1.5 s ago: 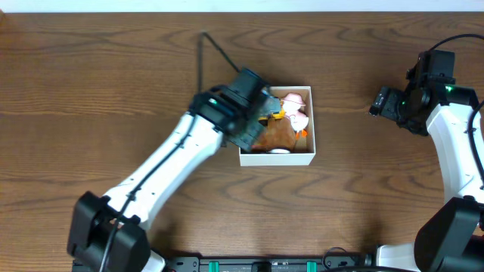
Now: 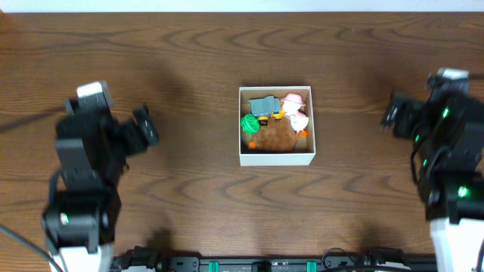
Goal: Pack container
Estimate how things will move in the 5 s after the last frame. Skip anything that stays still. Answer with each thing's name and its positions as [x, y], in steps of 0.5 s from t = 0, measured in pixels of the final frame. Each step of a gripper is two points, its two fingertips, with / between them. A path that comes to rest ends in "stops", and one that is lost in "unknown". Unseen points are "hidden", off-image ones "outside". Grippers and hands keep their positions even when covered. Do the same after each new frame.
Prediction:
robot's left gripper: [102, 121]/[145, 108] [111, 168]/[148, 153] [111, 169]/[149, 153] [111, 169]/[149, 153] [112, 169]/[149, 153] [112, 169]/[149, 153] [112, 169]/[149, 153] [113, 174]/[151, 159] [117, 167]/[155, 158] [116, 156]/[157, 151] [117, 157]/[158, 152]
robot's right gripper: [393, 93]/[439, 102] [379, 147]/[422, 158] [372, 166]/[414, 177] [369, 176]/[411, 185] [360, 150]/[404, 151] [352, 151]/[394, 151] stops

